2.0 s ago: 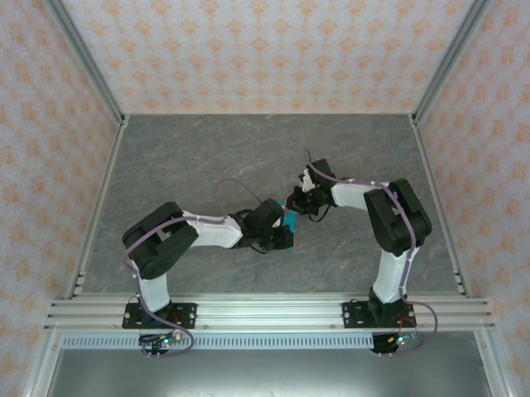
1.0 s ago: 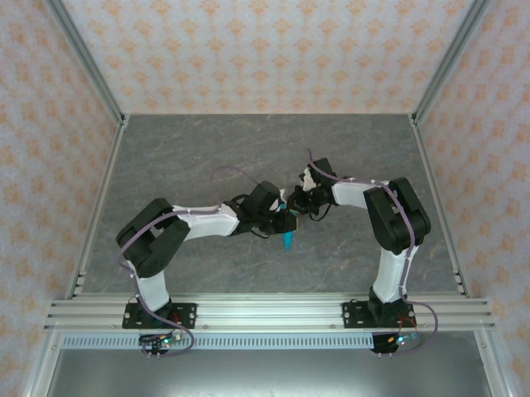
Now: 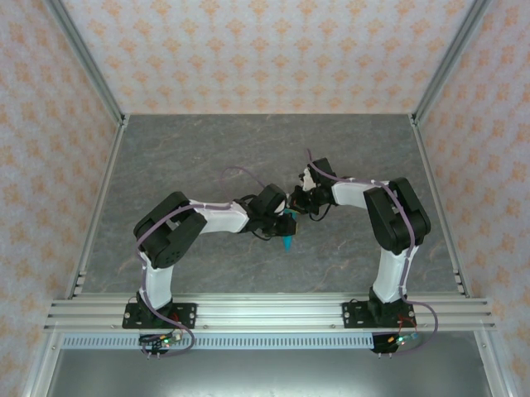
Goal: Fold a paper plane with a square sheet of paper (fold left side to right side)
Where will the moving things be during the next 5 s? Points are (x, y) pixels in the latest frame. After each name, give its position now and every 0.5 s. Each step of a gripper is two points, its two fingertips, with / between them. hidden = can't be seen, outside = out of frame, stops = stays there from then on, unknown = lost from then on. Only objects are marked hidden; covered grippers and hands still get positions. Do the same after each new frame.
robot's left gripper: (292, 232)/(295, 232) (291, 233)/(293, 233) (288, 238)/(290, 239) (287, 249)/(289, 249) (281, 255)/(283, 255) (282, 246)/(285, 246) (283, 247)/(286, 247) (286, 246)/(286, 246) (286, 246)/(286, 246) (286, 246)/(286, 246) (285, 242)/(285, 242)
robot's right gripper: (287, 208)/(288, 209) (287, 209)/(288, 209) (288, 209)/(288, 210) (288, 209)/(288, 209) (288, 209)/(288, 209) (287, 209)/(288, 209) (287, 209)/(288, 209) (295, 207)/(296, 207) (284, 224)/(285, 224) (284, 223)/(285, 223) (290, 211)/(290, 211)

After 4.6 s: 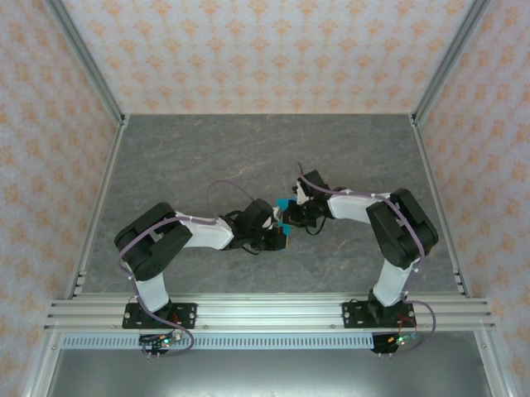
teal folded paper: (286, 218) (287, 213) (289, 210) (292, 204) (293, 202) (293, 202) (292, 203) (292, 203) (292, 203) (276, 218) (280, 221)
robot's left gripper: (286, 245)/(286, 245) (285, 242)/(285, 242) (284, 242)/(285, 242) (280, 245)/(281, 245) (266, 240)/(269, 240) (225, 203)/(243, 202) (215, 205)/(234, 202) (212, 207)/(233, 204) stops
robot's right gripper: (285, 222)/(285, 222) (290, 211)/(290, 211) (298, 198)/(299, 198) (302, 190)/(303, 190) (302, 183)/(306, 185) (295, 188)/(313, 190) (289, 202)/(307, 203) (285, 199)/(304, 200) (296, 199)/(296, 200) (285, 212)/(285, 212) (297, 209)/(308, 210)

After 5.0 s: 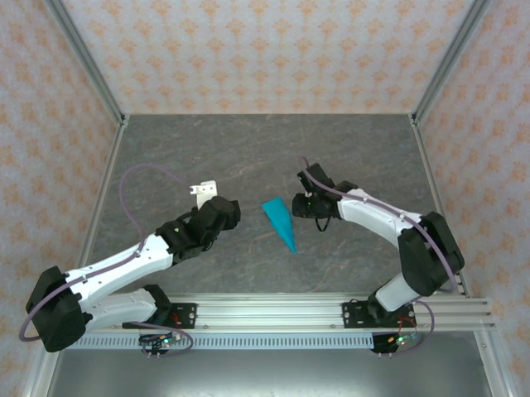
teal folded paper: (280, 221) (280, 221) (280, 222) (282, 221) (285, 220) (288, 217) (291, 214) (292, 207) (290, 193) (287, 180) (288, 179)
robot's left gripper: (211, 207)/(232, 204) (188, 214)/(210, 208) (182, 216)/(204, 210) (182, 217)/(205, 210) (182, 217)/(205, 211) (182, 217)/(206, 211) (183, 217)/(206, 211) (185, 218)/(208, 212) (185, 218)/(208, 212) (188, 216)/(219, 212) (195, 215)/(226, 213)
robot's right gripper: (297, 209)/(308, 210) (274, 225)/(287, 219) (277, 231)/(290, 223) (280, 234)/(291, 226) (285, 230)/(290, 227) (291, 219)/(291, 218) (296, 217)/(297, 217) (295, 219)/(300, 218) (298, 218)/(299, 218) (289, 187)/(290, 187) (289, 190)/(290, 190)

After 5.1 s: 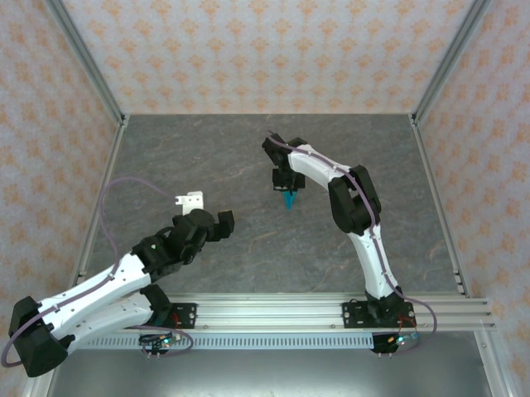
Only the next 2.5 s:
robot's left gripper: (196, 215)/(227, 213) (198, 209)/(229, 206) (181, 201)/(211, 192) (142, 193)/(173, 180) (144, 201)/(174, 192) (156, 192)/(185, 188)
robot's right gripper: (289, 190)/(290, 190) (288, 188)/(295, 188) (298, 176)/(320, 175) (370, 188)/(400, 199) (366, 185)/(394, 194) (361, 184)/(389, 192)

